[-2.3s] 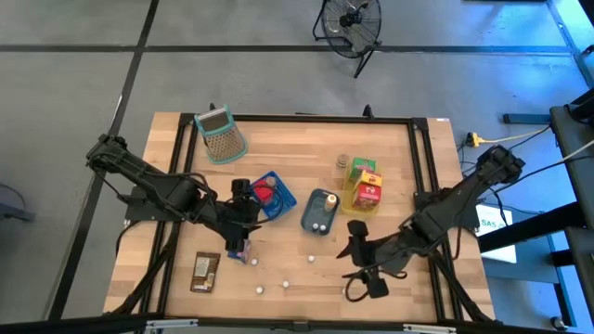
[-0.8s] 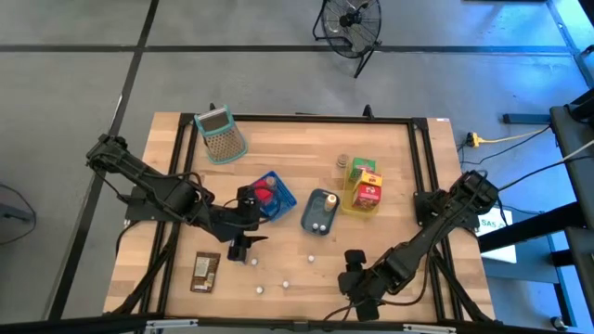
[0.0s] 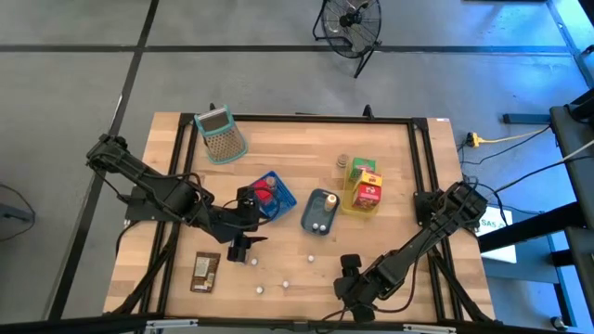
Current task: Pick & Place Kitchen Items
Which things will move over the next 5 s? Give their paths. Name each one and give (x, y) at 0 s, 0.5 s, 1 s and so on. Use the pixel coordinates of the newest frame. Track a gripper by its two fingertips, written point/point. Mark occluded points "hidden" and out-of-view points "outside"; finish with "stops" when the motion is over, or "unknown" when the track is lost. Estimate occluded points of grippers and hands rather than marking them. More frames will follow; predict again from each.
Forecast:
robot's left gripper: (269, 219)/(267, 237) (269, 220)/(267, 238) (268, 224)/(265, 242) (266, 227)/(263, 245) (261, 225)/(259, 243) (247, 214)/(248, 231) (241, 208)/(243, 225) (238, 201)/(241, 218) stops
robot's right gripper: (346, 299)/(342, 284) (344, 297)/(342, 285) (344, 296)/(342, 289) (343, 296)/(342, 290) (333, 279)/(333, 274) (309, 237)/(310, 231) (309, 218)/(310, 213) (310, 213)/(311, 209) (307, 217)/(308, 213) (307, 220)/(309, 215) (308, 223)/(309, 218)

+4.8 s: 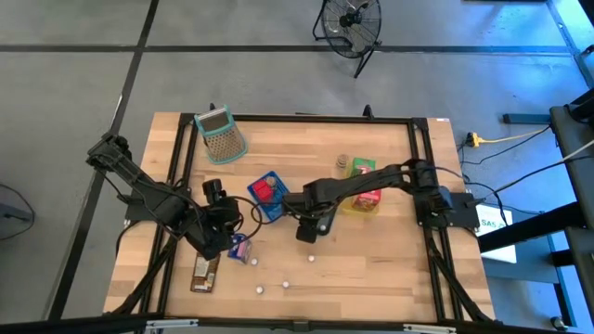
robot's left gripper: (238, 202)/(241, 219) (237, 203)/(241, 219) (237, 204)/(240, 220) (237, 204)/(240, 220) (237, 204)/(240, 220) (239, 206)/(241, 223) (227, 210)/(227, 228) (203, 226)/(208, 243) (189, 249)/(196, 264) (189, 262)/(191, 279) (197, 259)/(199, 277)
robot's right gripper: (307, 222)/(308, 217) (306, 223)/(307, 219) (306, 226)/(307, 221) (305, 227)/(307, 219) (302, 225)/(305, 217) (303, 221)/(305, 212) (299, 219)/(301, 209) (303, 227)/(305, 216) (303, 231)/(305, 220) stops

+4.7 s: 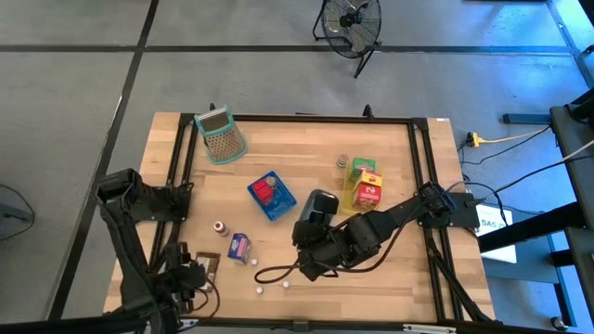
brown snack packet: (205, 272) (205, 272) (205, 272) (205, 272) (205, 272) (205, 272) (205, 272) (205, 272) (204, 270) (189, 259) (207, 254)
robot's left gripper: (194, 261)/(196, 277) (198, 256)/(201, 277) (200, 259)/(206, 282) (189, 263)/(198, 284) (197, 272)/(199, 295) (201, 274)/(202, 297) (201, 270)/(203, 292) (204, 273)/(205, 294) (204, 276)/(204, 287) (190, 264)/(191, 270) (206, 256)/(205, 261)
robot's right gripper: (300, 233)/(303, 222) (300, 232)/(303, 220) (300, 232)/(303, 221) (301, 233)/(304, 221) (301, 233)/(304, 222) (300, 233)/(303, 222) (299, 238)/(302, 227) (297, 239)/(300, 227) (296, 240)/(299, 228) (284, 246)/(287, 234) (264, 253)/(267, 241)

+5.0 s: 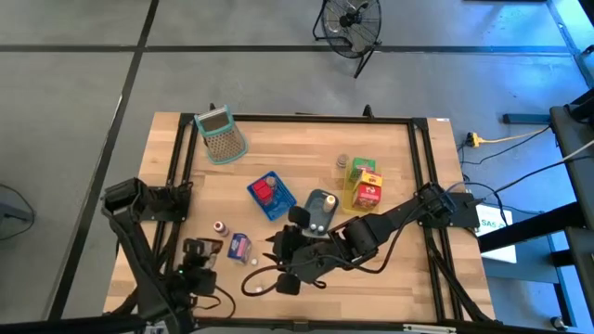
brown snack packet: (207, 254) (218, 261) (230, 248) (248, 232) (256, 229) (259, 225) (258, 225) (257, 227) (258, 230) (266, 231) (268, 239)
robot's left gripper: (206, 256)/(205, 261) (213, 267)/(211, 272) (228, 255)/(229, 259) (254, 230)/(254, 231) (259, 230)/(259, 232) (261, 226)/(261, 228) (261, 226)/(262, 228) (262, 227)/(263, 230) (258, 230)/(261, 236) (251, 239)/(254, 246) (234, 207)/(240, 223)
robot's right gripper: (264, 253)/(267, 241) (272, 260)/(274, 247) (275, 269)/(276, 255) (276, 255)/(279, 245) (270, 247)/(278, 229) (260, 238)/(267, 218) (261, 229)/(263, 224) (261, 229)/(261, 228) (261, 230)/(261, 229) (270, 227)/(270, 226) (275, 241)/(275, 240)

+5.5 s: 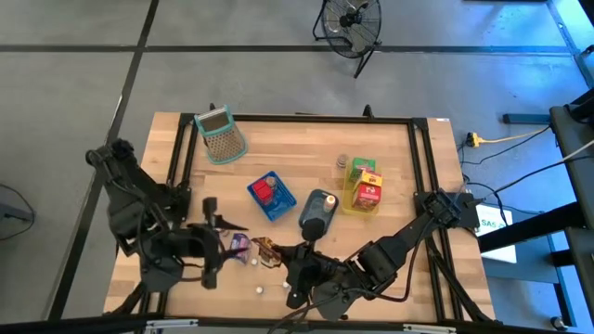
brown snack packet: (266, 251) (267, 255) (267, 254) (266, 254) (266, 256) (268, 251) (264, 242) (255, 257) (261, 237) (266, 217) (272, 200)
robot's left gripper: (249, 231)/(249, 247) (254, 235)/(254, 252) (264, 234)/(263, 250) (272, 241)/(270, 256) (271, 248)/(271, 249) (268, 248)/(268, 248) (262, 246)/(262, 246) (259, 252)/(259, 252) (265, 224)/(265, 224) (271, 205)/(271, 205) (277, 192)/(277, 192)
robot's right gripper: (272, 248)/(272, 247) (273, 251)/(273, 250) (270, 250)/(270, 250) (270, 250)/(270, 250) (270, 251)/(271, 250) (282, 252)/(284, 244) (290, 256)/(293, 248) stops

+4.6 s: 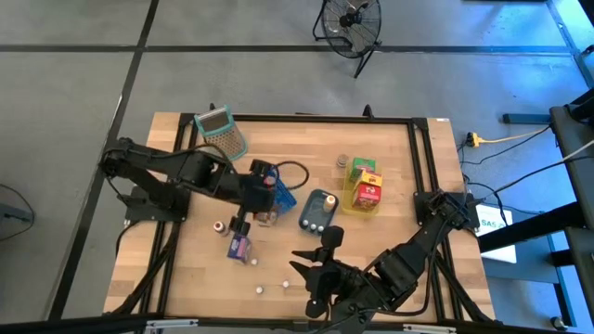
brown snack packet: (267, 213) (273, 197) (273, 197) (273, 198) (273, 200) (273, 203) (273, 206) stops
robot's left gripper: (272, 203)/(272, 203) (278, 191)/(278, 191) (282, 190)/(282, 190) (281, 196)/(281, 196) (281, 199)/(281, 199) (278, 201)/(278, 201) (277, 204)/(277, 204) (276, 206)/(275, 206) (276, 204)/(275, 208) (278, 200)/(276, 209) (277, 192)/(274, 204)

